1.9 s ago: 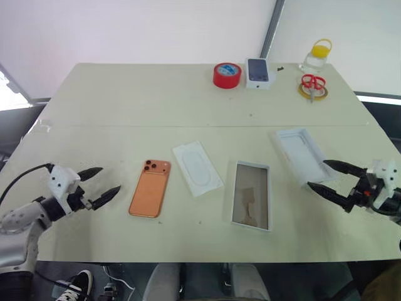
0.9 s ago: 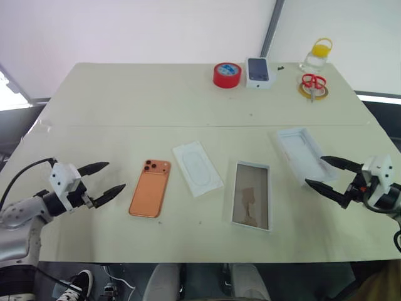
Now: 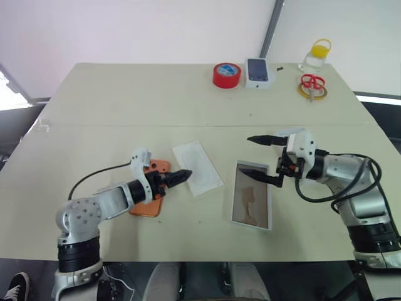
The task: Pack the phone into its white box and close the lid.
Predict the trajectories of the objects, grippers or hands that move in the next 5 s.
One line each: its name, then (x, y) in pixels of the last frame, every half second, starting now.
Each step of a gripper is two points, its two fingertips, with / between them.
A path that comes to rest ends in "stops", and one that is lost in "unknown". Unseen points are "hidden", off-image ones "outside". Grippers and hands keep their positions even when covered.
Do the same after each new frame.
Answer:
white moulded insert tray: (197, 168) (197, 168) (196, 163) (194, 158) (194, 149) (207, 149) (218, 150) (225, 157) (223, 161) (226, 161) (227, 166)
white box base with brown interior: (251, 196) (251, 196) (251, 195) (250, 194) (247, 191) (235, 179) (226, 169) stops
left gripper: (190, 172)/(192, 171) (200, 165)/(204, 162) (194, 163)/(197, 160) (188, 160)/(190, 158) (184, 154)/(185, 152) (195, 153)/(197, 151) (204, 154)/(206, 152) (212, 159)/(214, 158) (222, 157)/(227, 154) (172, 143)/(182, 152) (161, 143)/(173, 154)
right gripper: (247, 139)/(238, 169) (245, 139)/(236, 169) (245, 169)/(238, 190) (244, 198)/(240, 210) (241, 218)/(239, 223) (239, 201)/(238, 213) (247, 182)/(247, 201) (261, 169)/(258, 186) (256, 162)/(251, 179) (231, 161)/(230, 165) (225, 181)/(225, 183)

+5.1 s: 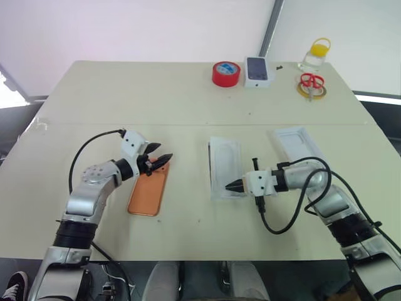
orange phone: (150, 188) (150, 188) (148, 188) (145, 189) (151, 189) (157, 188) (159, 187) (159, 186) (156, 184) (158, 177) (159, 172)
white moulded insert tray: (227, 167) (227, 171) (224, 171) (219, 171) (223, 173) (226, 174) (225, 174) stops
white box lid with orange phone picture: (305, 157) (305, 157) (300, 154) (295, 153) (300, 156) (304, 159) (303, 158) stops
left gripper: (161, 144)/(173, 154) (161, 144)/(173, 153) (150, 152)/(160, 159) (139, 165)/(144, 163) (146, 177)/(151, 175) (154, 189)/(159, 186) (158, 188)/(163, 186) (159, 189)/(164, 187) (157, 187)/(161, 185) (159, 180)/(163, 178) (160, 175)/(164, 172)
right gripper: (225, 186)/(225, 188) (219, 169)/(219, 171) (217, 155)/(217, 157) (196, 138)/(196, 140) (185, 156)/(185, 158) (173, 175)/(173, 177) (174, 174)/(174, 176) (174, 174)/(174, 176) (177, 174)/(177, 178) (202, 184)/(202, 195) (218, 190)/(217, 201)

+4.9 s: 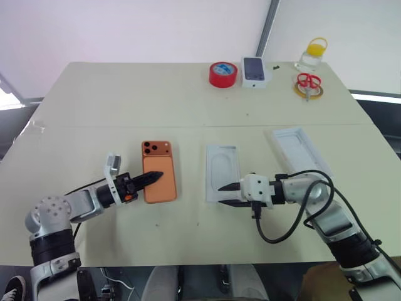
orange phone: (159, 172) (160, 171) (161, 169) (168, 160) (181, 153) (192, 161) (192, 162) (192, 163) (192, 164) (204, 165) (233, 167)
white moulded insert tray: (222, 174) (220, 173) (218, 172) (208, 167) (194, 165) (192, 165) (192, 165) (192, 165) (192, 165) (204, 166) (233, 168)
white box base with brown interior: (222, 174) (220, 174) (218, 173) (208, 168) (194, 166) (192, 166) (192, 166) (192, 166) (192, 166) (204, 167) (233, 169)
white box lid with orange phone picture: (301, 156) (301, 156) (301, 156) (301, 156) (301, 156) (301, 156) (301, 156) (301, 156) (301, 156) (305, 157) (314, 161)
left gripper: (160, 175)/(164, 172) (161, 174)/(165, 171) (163, 173)/(166, 171) (169, 164)/(172, 162) (183, 157)/(186, 155) (193, 165)/(197, 163) (192, 163)/(197, 161) (187, 162)/(193, 161) (168, 157)/(171, 156) (173, 158)/(174, 157) (213, 163)/(214, 164)
right gripper: (218, 189)/(218, 201) (216, 192)/(215, 201) (213, 195)/(213, 200) (203, 189)/(203, 195) (197, 179)/(195, 198) (227, 164)/(223, 190) (222, 165)/(218, 191) (219, 166)/(215, 192) (220, 167)/(218, 178) (229, 169)/(229, 171) (252, 169)/(252, 171)

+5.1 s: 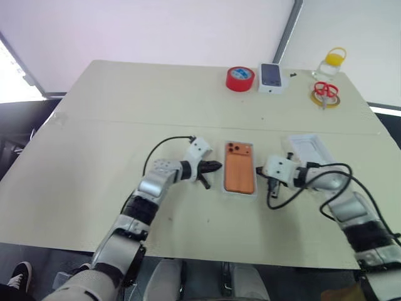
orange phone: (239, 168) (259, 173) (256, 173) (254, 172) (255, 172) (255, 172) (253, 171) (249, 171) stops
white moulded insert tray: (239, 169) (259, 174) (256, 174) (255, 172) (256, 172) (256, 172) (254, 172) (250, 171) stops
white box base with brown interior: (239, 170) (259, 175) (257, 175) (255, 173) (256, 173) (256, 173) (254, 173) (250, 172) stops
white box lid with orange phone picture: (316, 162) (319, 164) (313, 161) (311, 159) (311, 159) (311, 158) (307, 157) (300, 155) (294, 141) (244, 122) (241, 138)
left gripper: (221, 164)/(222, 166) (240, 169)/(241, 170) (237, 169)/(238, 171) (209, 151)/(216, 168) (190, 154)/(197, 182) (188, 163)/(194, 194) (187, 167)/(196, 196) (187, 166)/(197, 196) (190, 159)/(200, 188) (196, 159)/(198, 165) (209, 160)/(210, 165)
right gripper: (256, 169)/(256, 171) (276, 174)/(276, 176) (274, 176)/(274, 178) (290, 159)/(285, 167) (294, 166)/(290, 169) (292, 173)/(289, 175) (292, 174)/(289, 177) (295, 166)/(293, 172) (285, 150)/(283, 152) (241, 137)/(239, 135) (241, 151)/(239, 149)

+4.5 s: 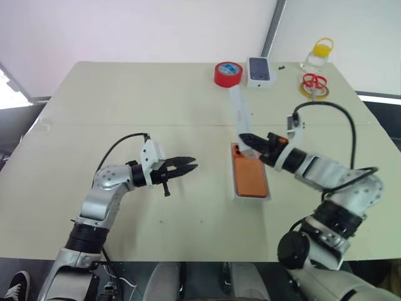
white box lid with orange phone picture: (244, 122) (241, 138) (237, 155) (240, 167) (247, 172) (250, 172) (253, 170) stops
left gripper: (196, 159)/(198, 165) (209, 160)/(210, 165) (221, 162)/(223, 164) (236, 162)/(237, 163) (235, 164)/(236, 165) (222, 162)/(223, 163) (231, 158)/(232, 160) (232, 155)/(233, 156) (231, 153)/(232, 154) (233, 142)/(235, 143) (236, 139)/(238, 140)
right gripper: (241, 137)/(239, 135) (241, 151)/(239, 149) (242, 165)/(240, 162) (257, 168)/(254, 165) (279, 153)/(277, 150) (273, 154)/(272, 152) (269, 157)/(268, 155) (266, 155)/(265, 153) (260, 155)/(260, 154) (261, 146)/(260, 144) (266, 144)/(265, 142)

